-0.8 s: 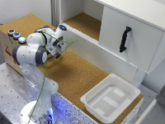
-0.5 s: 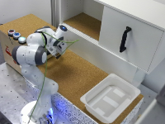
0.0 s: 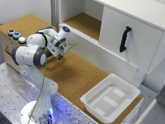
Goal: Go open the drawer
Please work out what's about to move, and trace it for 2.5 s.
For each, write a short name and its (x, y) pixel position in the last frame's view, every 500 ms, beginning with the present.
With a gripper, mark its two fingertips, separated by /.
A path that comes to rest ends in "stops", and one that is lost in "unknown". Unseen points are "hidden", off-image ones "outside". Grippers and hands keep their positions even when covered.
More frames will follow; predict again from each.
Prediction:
wooden drawer with black handle: (45, 48) (46, 50) (47, 51) (48, 52) (49, 52) (50, 53)
gripper: (58, 52)/(56, 51) (59, 53)/(57, 52) (59, 54)/(58, 52) (60, 55)/(59, 53) (61, 56)/(60, 54) (62, 59)/(59, 56)

